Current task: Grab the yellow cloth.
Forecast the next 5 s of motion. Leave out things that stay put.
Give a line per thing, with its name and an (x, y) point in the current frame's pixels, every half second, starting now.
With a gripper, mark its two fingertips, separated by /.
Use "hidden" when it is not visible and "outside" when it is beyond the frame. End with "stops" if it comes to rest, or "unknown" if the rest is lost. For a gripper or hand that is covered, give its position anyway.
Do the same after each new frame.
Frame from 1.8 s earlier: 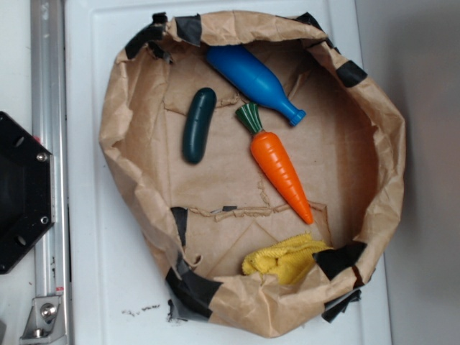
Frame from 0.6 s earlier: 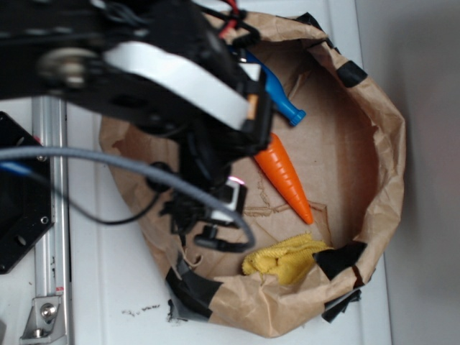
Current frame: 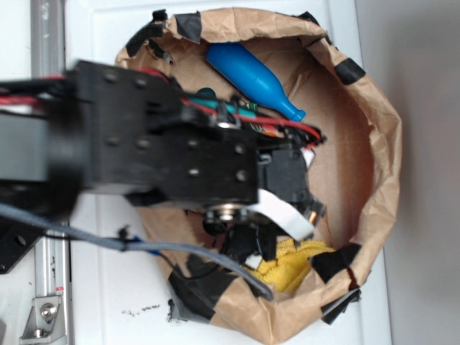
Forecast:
yellow cloth: (287, 265) (287, 269) (287, 269) (285, 274) (288, 276) (286, 262) (283, 253) (282, 250) (284, 253) (278, 254) (266, 254)
orange toy carrot: (276, 162) (276, 162) (276, 162) (277, 160) (265, 151) (257, 142) (256, 141) (256, 141) (256, 141) hidden hidden
black robot gripper: (260, 236)/(290, 183) (259, 266)/(305, 221) (257, 265)/(306, 223) (267, 257)/(300, 226) (279, 249)/(294, 233) (273, 221)/(281, 211) (250, 168)/(256, 157) (249, 161)/(265, 130) (274, 212)/(309, 173) (282, 240)/(326, 202) (278, 249)/(324, 212)

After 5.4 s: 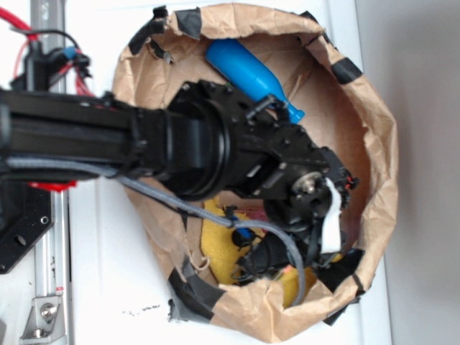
black robot gripper: (275, 256)/(322, 220) (279, 252)/(330, 219) (278, 198)/(325, 164) (271, 201)/(317, 166) (267, 242)/(315, 207) (271, 264)/(321, 232) (276, 270)/(323, 234) (282, 277)/(326, 242) (289, 277)/(330, 243) (287, 268)/(320, 241) (268, 251)/(291, 230)

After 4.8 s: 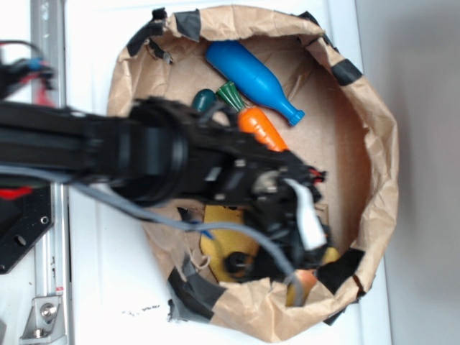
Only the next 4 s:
yellow cloth: (261, 255) (259, 251) (259, 250) (259, 250) (259, 250) (261, 254) (260, 254) (267, 208) (264, 183)
black robot gripper: (283, 260)/(308, 240) (251, 235)/(276, 211) (243, 203)/(280, 165) (273, 224)/(317, 188) (273, 253)/(323, 224) (273, 265)/(322, 239) (286, 263)/(315, 246) (295, 195)/(310, 182) (293, 167)/(300, 157)

